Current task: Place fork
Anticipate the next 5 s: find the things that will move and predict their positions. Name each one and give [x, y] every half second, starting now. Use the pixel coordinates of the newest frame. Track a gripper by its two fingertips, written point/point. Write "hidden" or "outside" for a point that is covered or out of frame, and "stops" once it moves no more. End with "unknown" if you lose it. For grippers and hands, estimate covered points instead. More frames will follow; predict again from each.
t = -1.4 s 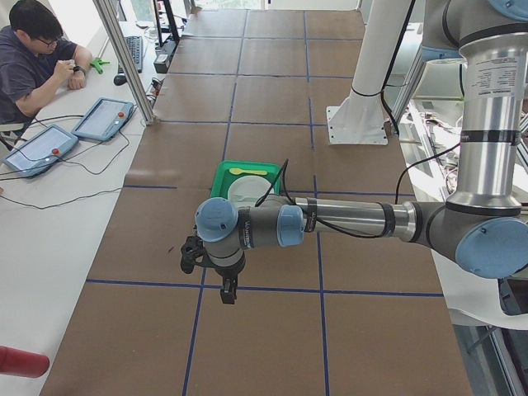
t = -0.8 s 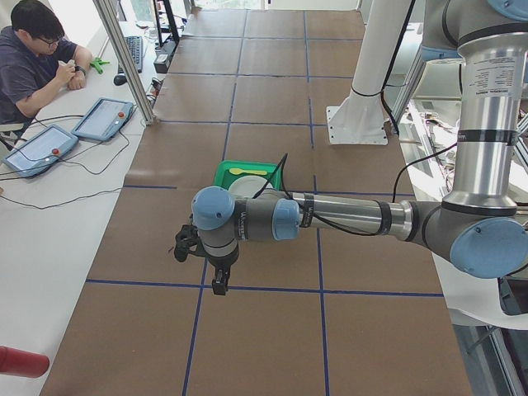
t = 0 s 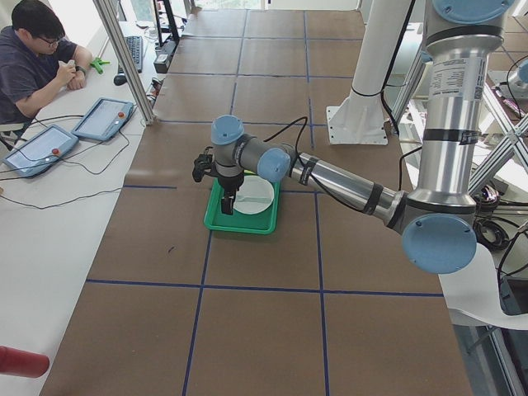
pale green plastic fork: [252, 199] [252, 199] [252, 199] [252, 199] [252, 199] [252, 197] [252, 194] [251, 191] [248, 204] [245, 217] [244, 220]
black robot gripper: [226, 215]/[229, 210] [231, 212]/[234, 208] [237, 209]/[239, 205] [242, 206]/[244, 202] [246, 206]/[247, 203] [248, 203]/[249, 200] [248, 199]/[249, 196] [248, 195]/[249, 192] [245, 208]/[246, 205] [242, 221]/[243, 217] [234, 222]/[235, 218]

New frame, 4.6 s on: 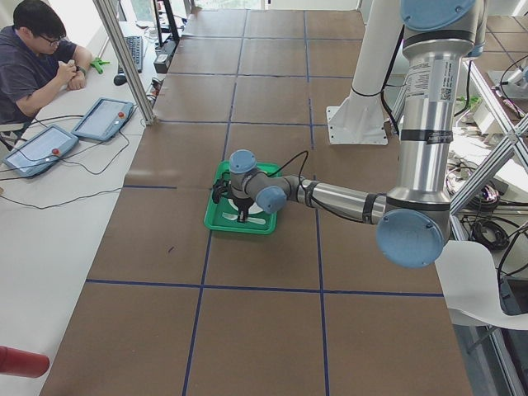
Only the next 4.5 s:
black robot gripper: [242, 223]/[243, 219] [232, 222]/[234, 218] [223, 221]/[225, 217] [217, 235]/[219, 230] [214, 263]/[216, 259] [219, 283]/[221, 278] [229, 296]/[231, 291] [231, 299]/[232, 294] stops

